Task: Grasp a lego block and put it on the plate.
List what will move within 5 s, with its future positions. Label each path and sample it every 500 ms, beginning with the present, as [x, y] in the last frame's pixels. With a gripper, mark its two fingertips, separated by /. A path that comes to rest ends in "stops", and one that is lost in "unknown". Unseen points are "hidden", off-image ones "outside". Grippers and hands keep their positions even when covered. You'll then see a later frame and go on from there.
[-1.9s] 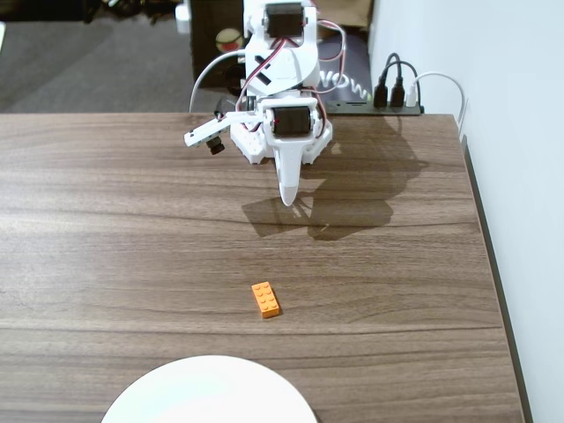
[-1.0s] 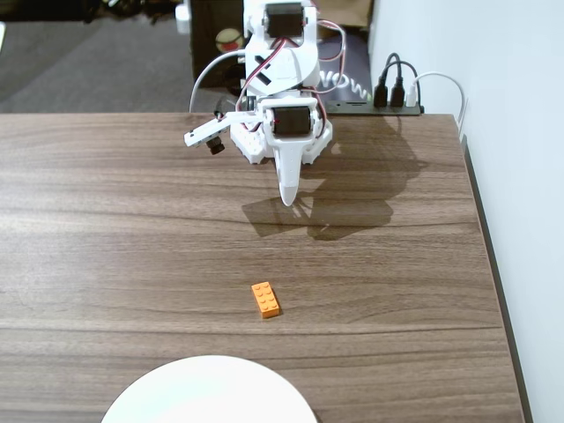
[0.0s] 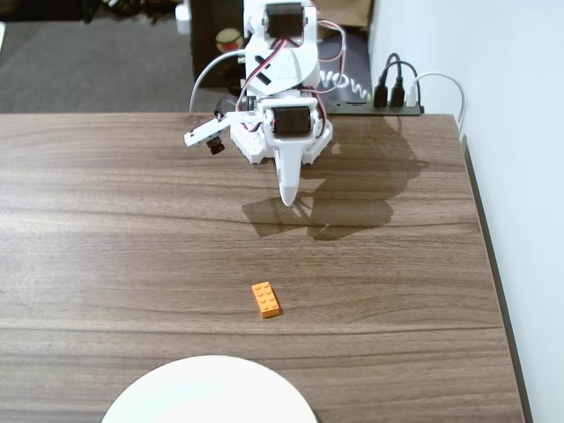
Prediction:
gripper: [288, 205]/[288, 205] [290, 205]/[290, 205] [288, 205]/[288, 205] [277, 211]/[277, 211] [244, 203]/[244, 203] [208, 204]/[208, 204] [203, 213]/[203, 213] [233, 207]/[233, 207] [201, 191]/[202, 191] [220, 213]/[221, 213] [219, 221]/[266, 216]

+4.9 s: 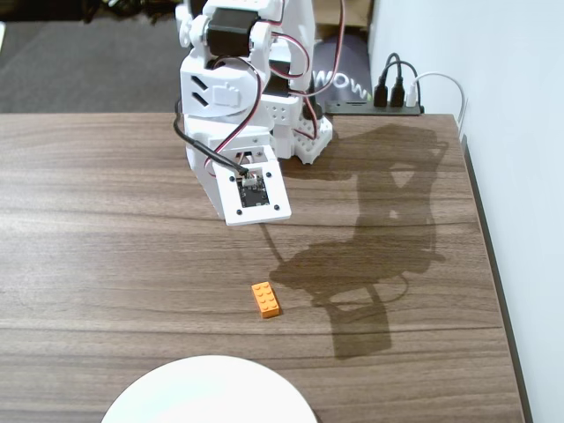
gripper: [224, 221]/[257, 217] [212, 222]/[288, 212] [208, 263]/[284, 250] [217, 286]/[290, 270] [243, 296]/[315, 281] [239, 302]/[311, 290] [237, 305]/[309, 295] [243, 309]/[297, 301] [244, 310]/[278, 305] [244, 311]/[257, 309] [244, 312]/[256, 311]

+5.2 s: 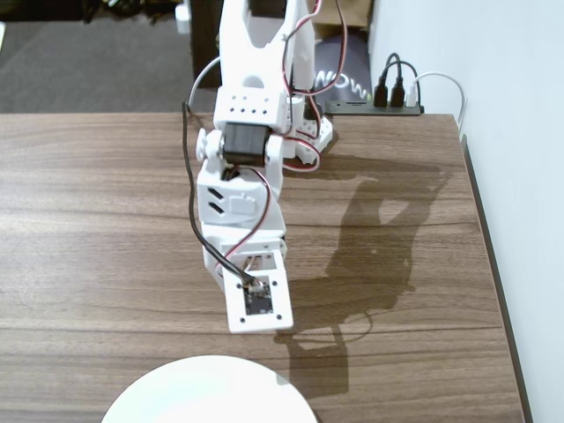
orange lego block: hidden [231, 308] [218, 319] [201, 357] [205, 374] [212, 396] [220, 420] stops
gripper: [239, 311]/[252, 310] [222, 314]/[236, 315] [211, 325]/[225, 327] [193, 364]/[208, 366] [196, 398]/[210, 401] [208, 394]/[222, 399] [211, 381]/[229, 389] [244, 304]/[248, 305] [270, 243]/[270, 243] [275, 218]/[275, 218] [277, 209]/[278, 210]

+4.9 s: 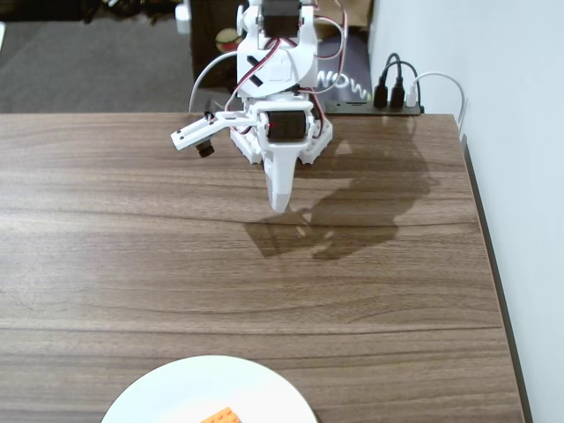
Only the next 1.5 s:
gripper: [277, 210]/[278, 212] [274, 210]/[274, 210] [271, 205]/[271, 205] [268, 205]/[268, 205]

